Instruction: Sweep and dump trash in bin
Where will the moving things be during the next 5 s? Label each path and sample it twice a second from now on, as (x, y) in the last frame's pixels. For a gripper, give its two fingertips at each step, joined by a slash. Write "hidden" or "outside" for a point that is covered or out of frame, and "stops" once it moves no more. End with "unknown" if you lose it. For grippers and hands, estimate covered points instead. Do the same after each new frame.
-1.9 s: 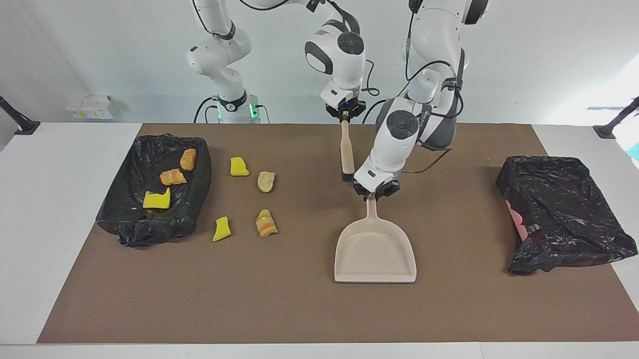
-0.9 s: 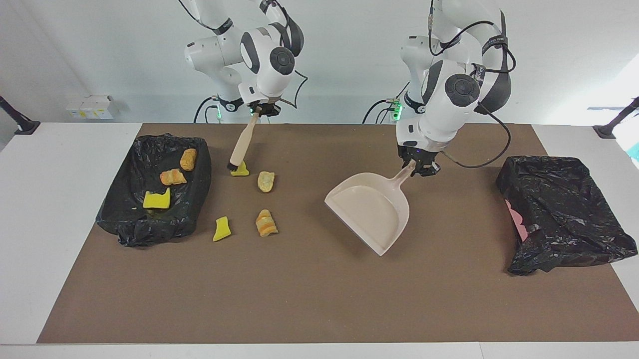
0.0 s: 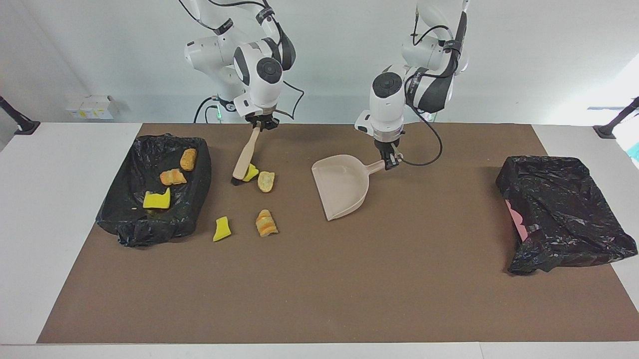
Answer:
beige dustpan: (341, 184) (339, 183) (338, 183) (338, 185) (338, 187) (340, 192) (339, 193) (338, 194) (338, 195) (349, 203) (353, 205)
beige brush with black bristles: (247, 155) (270, 173) (307, 171) (316, 165) (291, 180) (218, 218) (214, 224) (249, 212) (309, 190) (309, 182) (301, 180)
yellow sponge piece: (250, 173) (273, 191) (315, 189) (331, 184) (339, 183) (340, 188) (339, 189) (342, 188) (350, 187) (362, 195) (367, 199)
pale bread slice: (266, 182) (287, 198) (309, 207) (310, 205) (310, 203) (310, 203) (310, 203) (318, 196) (332, 182) (344, 186) (351, 187)
yellow sponge wedge: (222, 229) (222, 229) (222, 229) (222, 229) (222, 229) (222, 229) (222, 229) (256, 214) (317, 188) (329, 190) (335, 191)
striped croissant piece: (266, 223) (266, 223) (266, 223) (266, 223) (266, 223) (266, 223) (266, 223) (288, 217) (330, 205) (345, 210) (350, 212)
robot's left gripper: (384, 162)/(387, 169) (381, 162)/(384, 169) (379, 162)/(383, 169) (379, 162)/(383, 169) (380, 163)/(384, 169) (381, 165)/(385, 172) (378, 166)/(383, 172) (378, 166)/(383, 173) (377, 167)/(382, 174) (388, 176)/(393, 183) (407, 185)/(411, 192)
robot's right gripper: (255, 127)/(261, 130) (278, 146)/(284, 148) (308, 143)/(314, 144) (318, 133)/(325, 133) (281, 152)/(288, 153) (217, 180)/(225, 182) (212, 188)/(220, 189) (258, 177)/(265, 177) (301, 154)/(308, 152) (296, 149)/(303, 148) (285, 144)/(293, 143)

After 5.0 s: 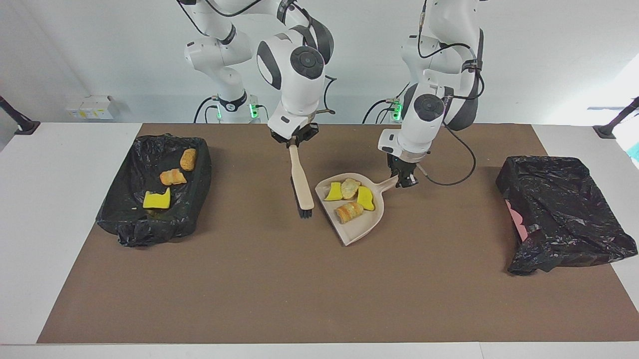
beige dustpan: (351, 205) (386, 205) (429, 198) (510, 186) (545, 179) (585, 184) (610, 183) (615, 174) (609, 164) (573, 169) (517, 183)
beige brush with black bristles: (301, 181) (302, 172) (319, 154) (340, 147) (344, 147) stops
yellow sponge piece: (365, 198) (400, 200) (443, 196) (524, 181) (558, 174) (593, 177) (588, 181) (579, 179) (564, 177) hidden (554, 177)
pale bread slice: (349, 187) (384, 187) (427, 181) (505, 167) (537, 161) (561, 169) (552, 176) (556, 176) hidden hidden hidden
yellow sponge wedge: (333, 191) (366, 188) (407, 180) (486, 168) (517, 163) (542, 174) (534, 178) (534, 178) (534, 178) (534, 178) hidden
striped croissant piece: (348, 212) (380, 212) (421, 205) (502, 190) (536, 184) (569, 193) (562, 197) stops
robot's left gripper: (405, 184)/(410, 192) (457, 184)/(462, 193) (518, 181)/(522, 190) (574, 165)/(580, 173) (615, 150)/(623, 158) outside outside outside outside (630, 115)/outside (562, 135)/(572, 142)
robot's right gripper: (285, 144)/(293, 143) (298, 131)/(305, 130) (328, 118)/(334, 118) (342, 120)/(349, 120) (340, 122)/(346, 121) (341, 121)/(347, 121) (338, 121)/(351, 121) (334, 128)/(358, 127) (291, 119)/(319, 121) (230, 119)/(262, 123) (211, 122)/(245, 127)

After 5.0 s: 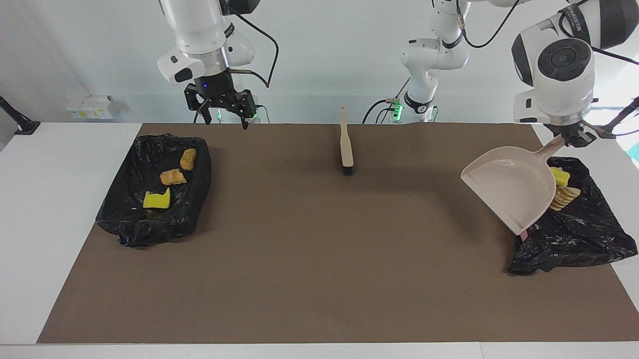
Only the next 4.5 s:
beige dustpan: (512, 184) (448, 197) (414, 203) (384, 215) (349, 231) stops
robot's left gripper: (555, 137)/(566, 144) (479, 150)/(489, 156) (405, 157)/(415, 160) (352, 181)/(362, 182) (345, 187)/(364, 188) (386, 201)/(414, 198) (433, 205)/(463, 204) (477, 188)/(511, 190) (493, 149)/(527, 151) (502, 121)/(537, 122)
robot's right gripper: (210, 123)/(244, 127) (198, 120)/(233, 126) (180, 120)/(214, 125) (182, 121)/(218, 124) (178, 121)/(213, 125) stops

